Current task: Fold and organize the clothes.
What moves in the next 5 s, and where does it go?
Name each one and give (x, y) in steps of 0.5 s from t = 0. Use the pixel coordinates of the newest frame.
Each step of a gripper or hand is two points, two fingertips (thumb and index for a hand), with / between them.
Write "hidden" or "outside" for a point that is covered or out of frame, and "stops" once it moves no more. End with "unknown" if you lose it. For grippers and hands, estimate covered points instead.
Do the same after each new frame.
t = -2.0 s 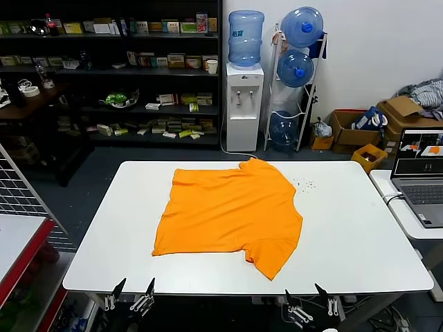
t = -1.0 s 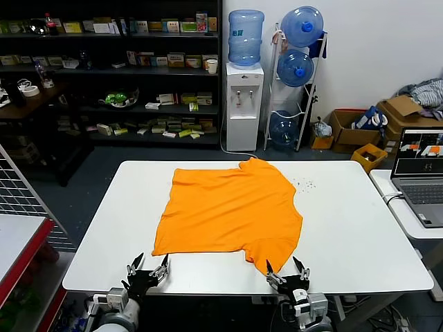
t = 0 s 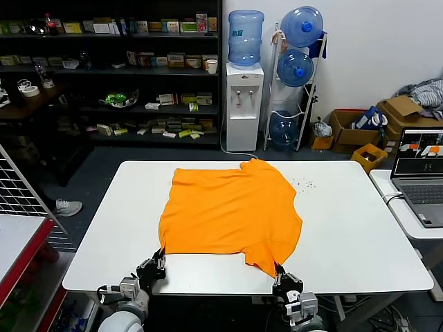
orange t-shirt: (233, 214) (235, 228) (240, 239) (239, 226) (237, 220) (236, 220) (236, 220) (236, 220) (236, 220) (237, 222) (238, 233)
passerby's hand: outside (134, 125)/(132, 129) (219, 133)/(215, 138) (332, 129)/(327, 133) outside outside outside outside outside outside outside
robot's left gripper: (162, 253)/(165, 253) (158, 265)/(160, 265) (161, 274)/(163, 274) (163, 242)/(165, 242) (165, 226)/(168, 226) (153, 231)/(171, 232) (149, 246)/(174, 246) (151, 247)/(173, 248) (162, 247)/(169, 247) (165, 246)/(167, 246) (158, 247)/(160, 247)
robot's right gripper: (272, 261)/(269, 261) (289, 279)/(287, 279) (296, 270)/(293, 270) (292, 233)/(290, 233) (286, 214)/(280, 215) (304, 217)/(282, 221) (314, 236)/(289, 239) (308, 244)/(286, 246) (301, 246)/(293, 246) (303, 244)/(301, 244) (318, 259)/(316, 259)

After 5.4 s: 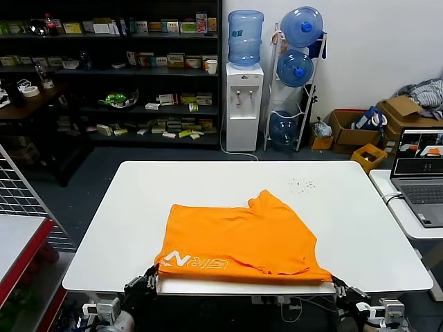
orange t-shirt: (239, 242) (239, 245) (239, 246) (239, 246) (239, 246) (239, 246) (239, 246) (239, 249) (240, 256) (240, 260) (241, 261)
robot's left gripper: (157, 268)/(160, 269) (148, 252)/(166, 253) (155, 212)/(178, 212) (162, 204)/(183, 205) (169, 207)/(185, 209) (177, 208)/(180, 209) (176, 204)/(178, 204) (171, 209)/(173, 209) (171, 224)/(173, 224) (162, 236)/(176, 239) (157, 244)/(182, 248)
robot's right gripper: (327, 273)/(322, 273) (331, 236)/(309, 238) (296, 191)/(273, 191) (279, 192)/(257, 193) (272, 195)/(254, 196) (265, 196)/(259, 197) (268, 194)/(266, 194) (282, 207)/(280, 207) (294, 228)/(291, 229) (313, 243)/(295, 245) (325, 246)/(298, 249)

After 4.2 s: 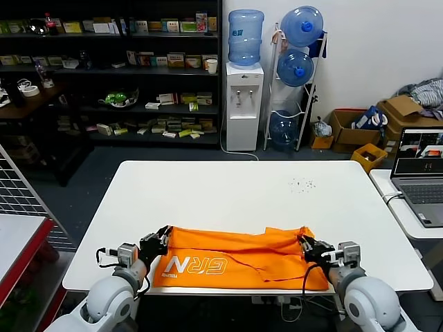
orange t-shirt: (240, 259) (241, 260) (241, 261) (229, 259) (218, 257) (186, 253) (154, 248) (167, 248) (175, 248) stops
robot's left gripper: (167, 229)/(173, 231) (159, 238)/(179, 242) (160, 248)/(183, 251) (169, 250)/(177, 251) (167, 243)/(169, 244) (118, 231)/(120, 231) (85, 221)/(87, 221) (147, 230)/(149, 230) (183, 229)/(185, 229) (187, 226)/(199, 224) (133, 237)/(158, 233)
robot's right gripper: (301, 236)/(291, 237) (319, 246)/(295, 248) (327, 247)/(299, 250) (327, 248)/(300, 250) (325, 247)/(297, 249) (317, 244)/(290, 246) (312, 247)/(286, 249) (314, 251)/(287, 253) (313, 252)/(286, 254) (311, 253)/(285, 254) (309, 253)/(283, 255)

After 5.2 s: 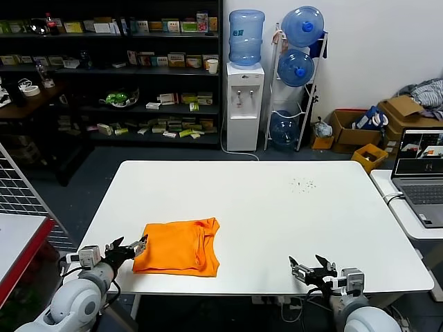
orange t-shirt: (176, 248) (176, 248) (176, 248) (178, 248) (179, 248) (159, 243) (169, 241) (180, 239) (190, 237) (221, 237) (233, 238)
robot's left gripper: (124, 240)/(149, 238) (128, 245)/(152, 244) (135, 248)/(156, 248) (145, 246)/(152, 246) (148, 242)/(150, 242) (131, 228)/(133, 228) (81, 215)/(83, 215) (107, 215)/(109, 215) (219, 226)/(220, 226) (261, 228)/(263, 227) (254, 210)/(269, 210)
robot's right gripper: (310, 253)/(283, 255) (312, 254)/(285, 256) (312, 255)/(286, 257) (312, 256)/(285, 258) (311, 256)/(285, 258) (310, 252)/(284, 253) (310, 249)/(283, 251) (314, 252)/(287, 253) (325, 259)/(297, 258) (325, 258)/(297, 258) (331, 239)/(303, 241)

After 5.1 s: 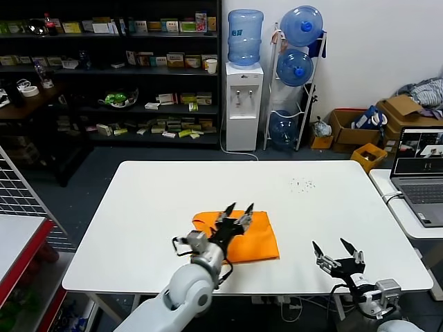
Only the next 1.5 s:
robot's left gripper: (241, 207)/(258, 208) (176, 226)/(201, 230) (149, 242)/(177, 247) (147, 250)/(176, 254)
robot's right gripper: (334, 236)/(306, 239) (348, 232)/(318, 236) (360, 235)/(327, 238) (363, 239)/(328, 242)

